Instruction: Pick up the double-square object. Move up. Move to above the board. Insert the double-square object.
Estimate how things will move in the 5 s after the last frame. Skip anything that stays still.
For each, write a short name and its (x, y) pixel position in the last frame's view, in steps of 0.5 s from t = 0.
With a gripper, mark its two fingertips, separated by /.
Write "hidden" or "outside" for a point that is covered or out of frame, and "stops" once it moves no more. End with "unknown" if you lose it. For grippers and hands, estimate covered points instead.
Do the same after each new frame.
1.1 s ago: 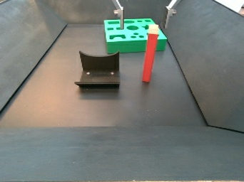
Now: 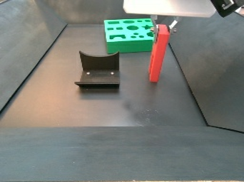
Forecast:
red double-square peg: (159, 53) (159, 52) (160, 51) (162, 35) (150, 21) (144, 10) (138, 2) hidden hidden (128, 1) (126, 3)
gripper: (153, 41)/(167, 42) (154, 40)/(167, 41) (154, 39)/(168, 40) (156, 20)/(171, 21) outside outside outside outside outside outside outside

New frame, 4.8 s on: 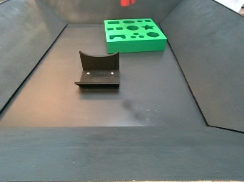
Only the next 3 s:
red double-square peg: (128, 2) (125, 4) (118, 6) (114, 8) (112, 10) (113, 11) (114, 12)
gripper: outside outside outside outside outside outside (111, 1)/(111, 4)

